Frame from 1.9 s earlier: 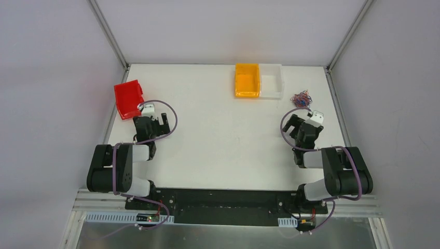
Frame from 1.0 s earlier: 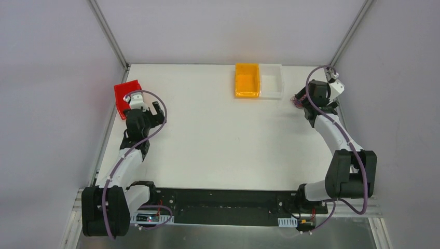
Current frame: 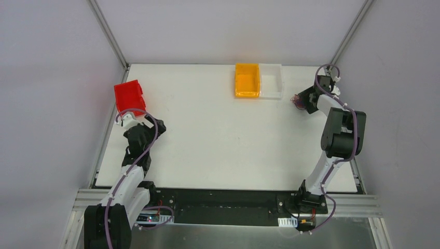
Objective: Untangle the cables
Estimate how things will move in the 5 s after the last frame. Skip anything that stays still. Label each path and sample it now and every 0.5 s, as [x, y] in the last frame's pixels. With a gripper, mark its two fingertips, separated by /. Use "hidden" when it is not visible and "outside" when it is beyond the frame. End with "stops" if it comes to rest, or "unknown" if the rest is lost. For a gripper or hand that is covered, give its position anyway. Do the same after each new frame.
tangled multicoloured cable bundle: [302, 100] [281, 113] [261, 127] [240, 141] stops
orange cable: [302, 100] [281, 114] [260, 128] [240, 141] stops
thin black cable: [302, 100] [281, 113] [260, 126] [239, 139] stops
robot's left gripper: [146, 131]/[161, 120] [170, 126]/[183, 119] [197, 127]/[211, 127] [215, 130]/[227, 133] [223, 131]/[233, 134] [224, 133]/[234, 135] [225, 134]/[235, 135] [223, 131]/[234, 135] [224, 132]/[234, 135] [230, 141]/[236, 145] [232, 143]/[236, 146]
robot's right gripper: [301, 98]/[307, 108] [299, 111]/[299, 111] [253, 127]/[262, 131] [258, 132]/[267, 136] [256, 136]/[271, 142] [264, 142]/[276, 150] [252, 137]/[263, 143] [244, 144]/[251, 146] [246, 145]/[246, 145] stops

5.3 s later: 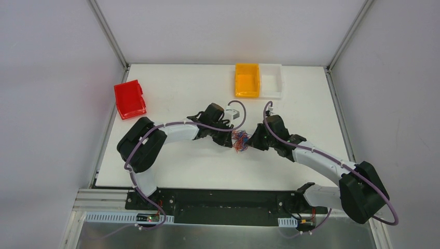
tangled multicoloured cable bundle: [241, 140] [258, 138] [254, 144] [235, 152] [235, 152] [236, 152] [233, 147] [224, 139] [220, 137] stops
orange cable: [241, 142] [258, 139] [254, 145] [236, 153] [236, 153] [237, 153] [237, 149] [237, 142] [238, 139] [239, 139] [233, 140]
thin black cable: [240, 140] [257, 136] [253, 142] [234, 151] [234, 151] [235, 151] [231, 146] [222, 138] [218, 136] stops
robot's left gripper: [232, 145]/[233, 146] [215, 133]/[216, 133] [205, 128]/[207, 128] [220, 135]/[229, 139] [225, 137]/[234, 142] [231, 144]/[233, 145] [225, 140]/[226, 140] [212, 133]/[213, 133] [196, 128]/[196, 128] [199, 129]/[199, 129] [195, 129]/[207, 129]
robot's right gripper: [246, 143]/[246, 143] [267, 142]/[267, 142] [267, 145]/[267, 145] [243, 141]/[250, 144] [243, 151]/[248, 153] [245, 154]/[245, 154] [257, 150]/[257, 150] [267, 151]/[267, 151] [288, 143]/[288, 143] [281, 145]/[281, 145] [266, 142]/[266, 142]

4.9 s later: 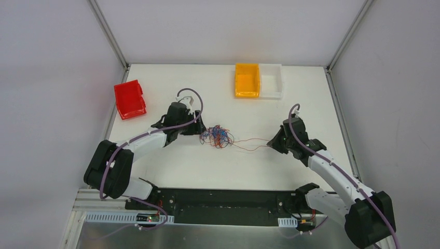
tangled multicoloured cable bundle: [217, 136] [219, 135] [223, 136] [224, 138] [221, 138] [218, 135] [208, 131] [202, 129] [204, 131] [207, 132] [209, 133]
orange cable: [234, 140] [231, 133] [231, 130] [230, 131] [229, 126] [240, 107] [251, 104] [247, 131] [235, 140] [237, 140] [239, 139]
thin black cable: [216, 136] [218, 135] [223, 136] [224, 138] [221, 137] [219, 134] [209, 131] [203, 130] [204, 131] [208, 132] [209, 133]
robot's left gripper: [195, 129]/[206, 128] [201, 125]/[216, 129] [207, 121]/[220, 127] [218, 123]/[230, 132] [224, 118]/[235, 126] [220, 122]/[229, 126] [204, 117]/[210, 119] [198, 116]/[204, 117] [202, 117]/[209, 119] [210, 119]/[217, 122] [209, 119]/[216, 123]
robot's right gripper: [268, 144]/[268, 144] [253, 121]/[253, 121] [246, 113]/[246, 113] [243, 114]/[243, 114] [243, 103]/[243, 103] [268, 64]/[268, 64] [291, 80]/[291, 80] [275, 133]/[275, 133] [246, 137]/[261, 140] [222, 134]/[232, 128] [218, 124]/[220, 123]

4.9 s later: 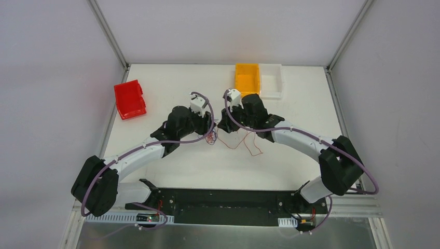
orange cable: [239, 140] [241, 134] [244, 129] [257, 130] [260, 144] [259, 144] [259, 144] [258, 144] [258, 141] [261, 119] [264, 94]
robot's left gripper: [209, 119]/[216, 123] [202, 118]/[210, 121] [194, 117]/[206, 120] [190, 117]/[203, 119] [192, 118]/[204, 121] [195, 119]/[207, 123] stops
robot's right gripper: [218, 125]/[223, 121] [227, 116]/[227, 116] [247, 103]/[247, 103] [264, 99]/[264, 99] [272, 132]/[278, 133] [268, 140]/[286, 149] [259, 141]/[273, 152] [243, 140]/[262, 143] [249, 142]/[264, 143] [258, 137]/[258, 137] [258, 89]/[258, 89]

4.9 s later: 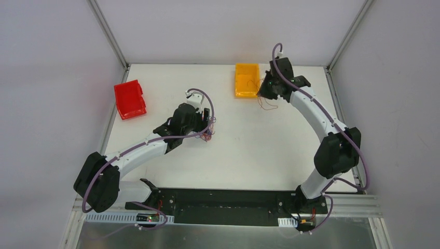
orange cable: [263, 94] [266, 90] [268, 85] [270, 88] [274, 107] [277, 115] stops
yellow bin: [247, 80] [247, 80] [247, 80] [248, 83] [254, 93] [256, 98] stops
translucent white bin: [271, 81] [271, 81] [271, 81] [271, 86] [275, 105] [276, 113] stops
robot's right gripper: [259, 94]/[259, 94] [266, 68]/[266, 68] [270, 81]/[270, 81] [265, 92]/[265, 92] [272, 118]/[272, 118] [275, 112]/[276, 113] [273, 108]/[280, 111] [275, 102]/[285, 106] [278, 107]/[288, 111] [253, 110]/[264, 113] [241, 129]/[251, 131]

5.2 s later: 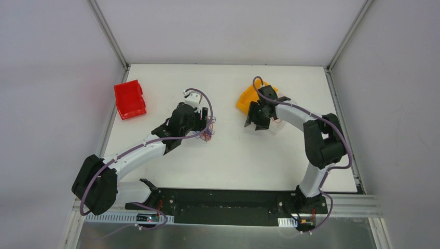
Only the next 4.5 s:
tangled multicoloured cable bundle: [206, 129] [206, 129] [206, 129] [206, 129] [207, 129] [210, 131] [241, 153] [249, 161] [243, 157] [238, 152]
thin black cable: [207, 127] [207, 127] [207, 127] [210, 129] [213, 127] [218, 116] [234, 116] [234, 120] [228, 116] [226, 105]
robot's left gripper: [194, 116]/[207, 119] [192, 116]/[208, 121] [190, 128]/[207, 135] [207, 137]/[207, 137] [214, 136]/[215, 136] [220, 110]/[220, 110] [232, 89]/[232, 89] [227, 94]/[227, 94] [220, 92]/[220, 92] [221, 82]/[221, 82]
robot's right gripper: [246, 125]/[256, 128] [249, 119]/[260, 123] [241, 127]/[256, 130] [240, 121]/[255, 123] [233, 124]/[245, 124] [230, 126]/[242, 125] [233, 128]/[244, 126] [238, 126]/[249, 124] [243, 128]/[254, 123] [225, 134]/[237, 129]

